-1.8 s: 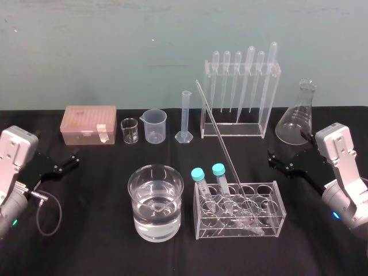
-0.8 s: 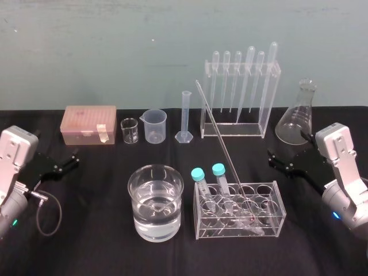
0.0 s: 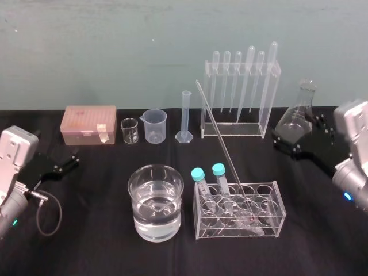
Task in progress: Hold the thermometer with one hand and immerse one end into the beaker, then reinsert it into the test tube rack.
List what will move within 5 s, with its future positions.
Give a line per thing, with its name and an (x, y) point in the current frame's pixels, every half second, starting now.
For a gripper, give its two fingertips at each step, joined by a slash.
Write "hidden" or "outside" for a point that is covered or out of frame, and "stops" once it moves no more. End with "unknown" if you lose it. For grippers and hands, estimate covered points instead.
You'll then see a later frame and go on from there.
glass thermometer: (225, 151) (225, 151) (225, 151) (225, 151) (225, 151) (226, 148) (231, 134) (236, 120) (229, 78) (202, 42) (150, 94)
robot's right gripper: (268, 134)/(299, 117) (242, 119)/(266, 103) (203, 122)/(226, 102) (182, 123)/(205, 104) (183, 122)/(205, 104) (189, 117)/(200, 108) (196, 114)/(198, 112) (211, 85)/(213, 83) (244, 33)/(246, 32) outside (115, 57)/(116, 55)

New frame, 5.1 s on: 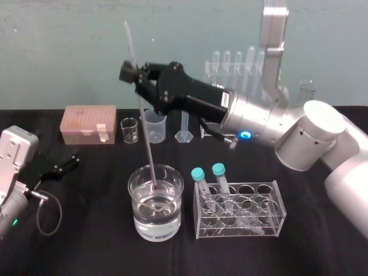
glass thermometer: (141, 106) (148, 149) (150, 150) (152, 150) (152, 150) (151, 150) (150, 151) (150, 153) stops
robot's right gripper: (115, 69)/(116, 67) (121, 113)/(122, 111) (125, 117)/(126, 115) (125, 115)/(126, 113) (127, 115)/(128, 113) (125, 115)/(127, 113) (124, 115)/(126, 113) (123, 117)/(124, 115) stops

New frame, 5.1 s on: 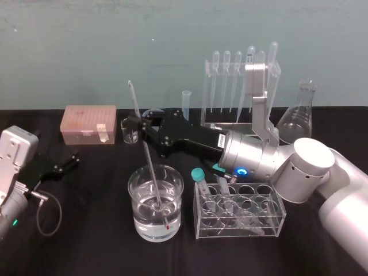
glass thermometer: (148, 155) (148, 156) (148, 156) (148, 156) (156, 116) (164, 76) (182, 61) (214, 84) (247, 106) (246, 124) (242, 137)
robot's right gripper: (122, 120)/(123, 118) (122, 121)/(123, 119) (122, 122)/(123, 120) (122, 121)/(123, 119) (122, 120)/(124, 117) (122, 79)/(123, 77) outside (245, 28)/(246, 26) (242, 69)/(244, 68) (230, 87)/(232, 86) (225, 98)/(227, 97)

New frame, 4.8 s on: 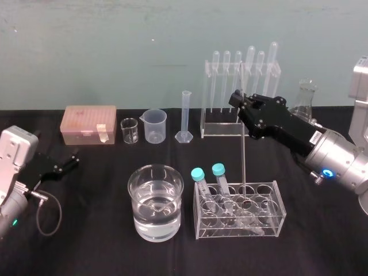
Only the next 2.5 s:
glass thermometer: (243, 134) (240, 141) (238, 147) (236, 148) (233, 147) (229, 146)
robot's right gripper: (227, 95)/(228, 94) (222, 103)/(224, 102) (221, 103)/(224, 100) (214, 106)/(227, 94) (236, 80)/(263, 66) (275, 119)/(308, 110)

